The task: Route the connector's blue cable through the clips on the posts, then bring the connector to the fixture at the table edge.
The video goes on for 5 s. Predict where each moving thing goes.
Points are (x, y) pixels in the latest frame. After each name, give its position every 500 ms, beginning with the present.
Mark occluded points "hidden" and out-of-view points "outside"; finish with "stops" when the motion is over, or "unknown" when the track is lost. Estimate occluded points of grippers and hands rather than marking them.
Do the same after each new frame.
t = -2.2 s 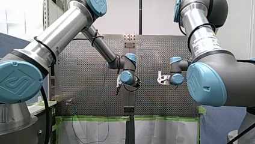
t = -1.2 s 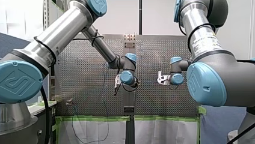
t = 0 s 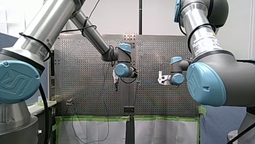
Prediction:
thin blue cable: (110, 97) (110, 97) (110, 97) (110, 97) (110, 97) (111, 96) (112, 94) (114, 90) (115, 89) stops
robot's left gripper: (135, 73) (134, 69) (129, 66) (123, 63) (118, 67) (113, 72) (108, 81) (102, 88) (102, 84) stops
robot's right gripper: (168, 81) (168, 81) (168, 81) (168, 81) (168, 81) (169, 75) (172, 65) (183, 56) (192, 54) (192, 60) (193, 60)

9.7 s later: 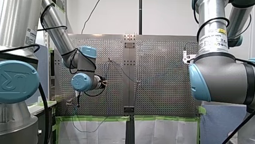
robot's right gripper: (189, 60) (190, 60) (189, 60) (189, 60) (190, 60) (190, 60) (190, 60) (192, 60) (195, 61) (198, 63) (196, 57)

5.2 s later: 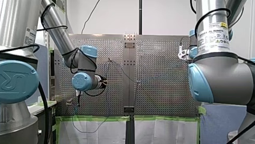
robot's left gripper: (104, 83) (104, 83) (106, 79) (102, 78) (98, 78) (99, 78) (96, 79) stops
robot's right gripper: (193, 55) (187, 57) (178, 64) (164, 66) (157, 73) (145, 77) (136, 77) (132, 78) (135, 78) stops

